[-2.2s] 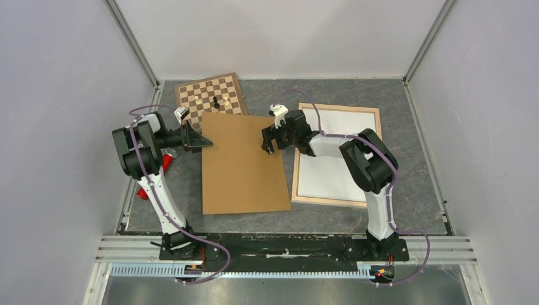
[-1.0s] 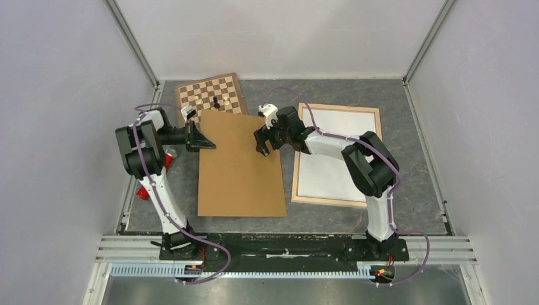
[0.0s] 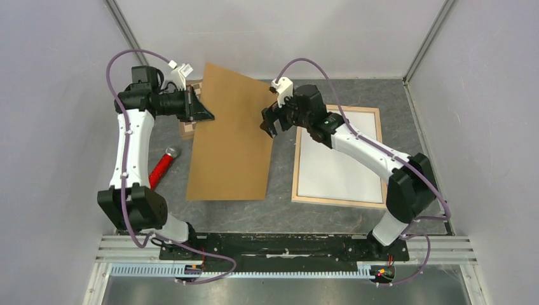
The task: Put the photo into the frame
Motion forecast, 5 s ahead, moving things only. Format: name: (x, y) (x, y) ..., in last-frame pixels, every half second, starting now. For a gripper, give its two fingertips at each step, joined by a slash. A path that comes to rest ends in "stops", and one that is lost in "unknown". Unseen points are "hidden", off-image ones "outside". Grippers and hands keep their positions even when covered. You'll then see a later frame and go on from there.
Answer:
brown backing board: (232, 136) (242, 124) (241, 119) (249, 127) (256, 129) (259, 126) (261, 123) (263, 120) (266, 116) (269, 116) (269, 119)
robot's left gripper: (214, 117)/(214, 117) (230, 107)/(230, 107) (237, 97)/(237, 97) (250, 100)/(250, 100) (259, 100)/(259, 100) (273, 100)/(273, 100) (272, 99)/(272, 99) (267, 89)/(267, 89) (265, 81)/(265, 81) (276, 88)/(276, 88) (283, 93)/(283, 93)
robot's right gripper: (261, 126)/(278, 110) (283, 101)/(304, 87) (282, 107)/(301, 96) (265, 121)/(281, 110) (261, 120)/(276, 113) (262, 120)/(277, 113) (264, 123)/(280, 116) (263, 121)/(279, 115) (266, 119)/(282, 111) (280, 130)/(296, 122) (287, 144)/(299, 138)

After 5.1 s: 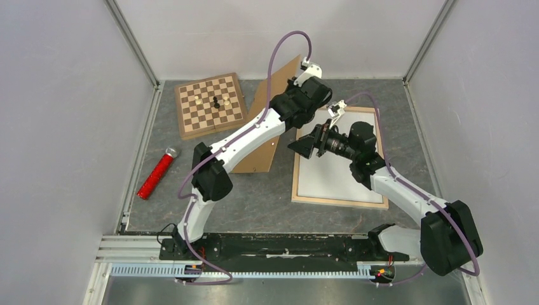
brown backing board: (269, 120) (272, 122) (278, 125) (279, 126) (280, 128) (280, 130) (280, 133) stops
robot's left gripper: (283, 96)/(283, 96) (287, 102)/(287, 102) (294, 105)/(294, 105) (297, 109)/(297, 109) (297, 109)/(299, 110) (302, 109)/(309, 111) (304, 107)/(316, 111) (302, 101)/(320, 107) (257, 104)/(278, 107) (233, 131)/(251, 130) (239, 143)/(255, 142)
robot's right gripper: (288, 145)/(298, 139) (291, 149)/(299, 144) (286, 154)/(294, 149) (283, 154)/(291, 150) (282, 153)/(289, 150) (282, 151)/(290, 148) (282, 153)/(290, 149) (285, 155)/(294, 152) (291, 155)/(302, 153) (293, 156)/(306, 155) (294, 158)/(307, 157)

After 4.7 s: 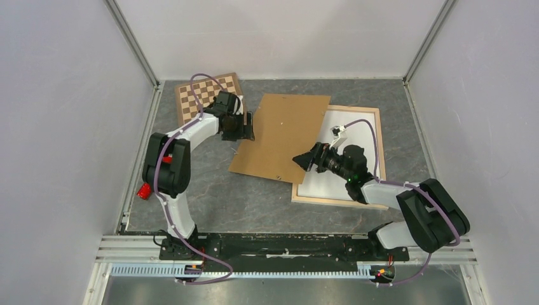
brown backing board: (281, 137) (281, 137) (281, 137) (280, 133) (282, 135) (287, 135) (292, 133) (296, 132) (300, 134) stops
robot's left gripper: (238, 140)/(254, 139) (239, 146)/(255, 145) (240, 145)/(254, 144) (239, 143)/(253, 142) (242, 143)/(256, 142) (247, 143)/(260, 143) (252, 145)/(265, 146) (257, 150)/(272, 153) (253, 149)/(264, 159) (253, 159)/(262, 168) (260, 161)/(269, 171)
robot's right gripper: (293, 158)/(306, 156) (294, 159)/(307, 158) (294, 161)/(307, 162) (290, 153)/(298, 152) (292, 154)/(300, 156) (299, 152)/(305, 156) (310, 150)/(312, 151) (315, 146)/(317, 147) (322, 154)/(323, 154) stops

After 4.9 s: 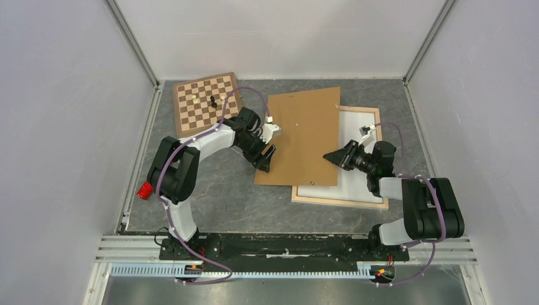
brown backing board: (300, 137) (301, 138) (302, 140) (302, 141) (306, 139) (320, 142) (331, 149) (338, 150) (347, 148) (353, 145) (362, 141)
wooden frame with white photo: (339, 155) (339, 155) (339, 155) (339, 155) (339, 155) (339, 155) (344, 157) (349, 158) (354, 158) stops
robot's left gripper: (260, 161)/(269, 171) (260, 162)/(269, 171) (261, 166)/(269, 174) (263, 169)/(272, 177) (263, 168)/(272, 177) (262, 150)/(273, 161) (263, 145)/(274, 156) (263, 147)/(275, 158) (271, 147)/(283, 157) (279, 146)/(292, 156) (281, 147)/(296, 154)
robot's right gripper: (324, 156)/(325, 156) (325, 156)/(327, 157) (326, 157)/(327, 158) (327, 157)/(328, 157) (329, 157)/(330, 157) (343, 158)/(345, 159) (359, 167)/(360, 168) (366, 164)/(367, 164) (379, 158)/(379, 159) (381, 162)/(381, 162) (392, 156)/(392, 157)

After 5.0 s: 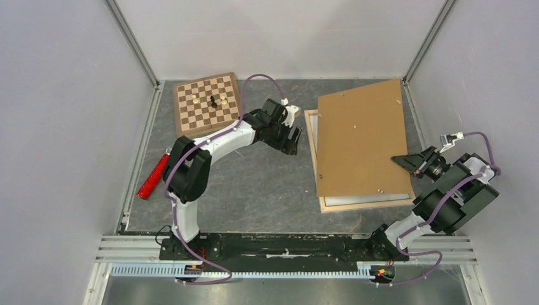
brown backing board: (363, 141) (366, 139) (368, 138) (368, 140) (368, 141) (363, 141) (354, 141) (347, 143) (338, 145) (333, 152) (328, 159)
wooden frame with white photo: (356, 158) (356, 158) (356, 158) (356, 158) (355, 158) (338, 159) (319, 160) (310, 161) stops
robot's left gripper: (282, 146)/(296, 153) (299, 144)/(316, 148) (302, 151)/(317, 152) (305, 152)/(316, 152) (309, 152)/(314, 152) (292, 149)/(295, 149) (273, 148)/(276, 147) stops
robot's right gripper: (393, 156)/(394, 156) (398, 154)/(398, 155) (400, 154)/(400, 155) (400, 153)/(401, 154) (401, 153)/(401, 153) (395, 152)/(395, 153) (386, 152)/(386, 152) (381, 154)/(381, 154) (371, 161)/(371, 162) (361, 173)/(362, 174) (358, 178)/(358, 178)

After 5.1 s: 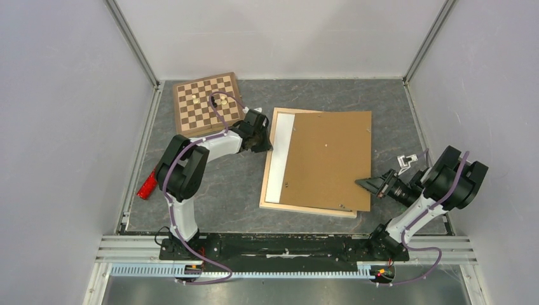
robot's right gripper: (357, 179)/(357, 179) (354, 179)/(355, 179) (354, 175)/(355, 175) (352, 173)/(352, 172) (362, 155)/(364, 152) (370, 139)/(382, 138) (367, 123)/(390, 116) (364, 136)/(386, 135) (361, 150)/(377, 151) (359, 152)/(369, 154) (355, 152)/(362, 153)

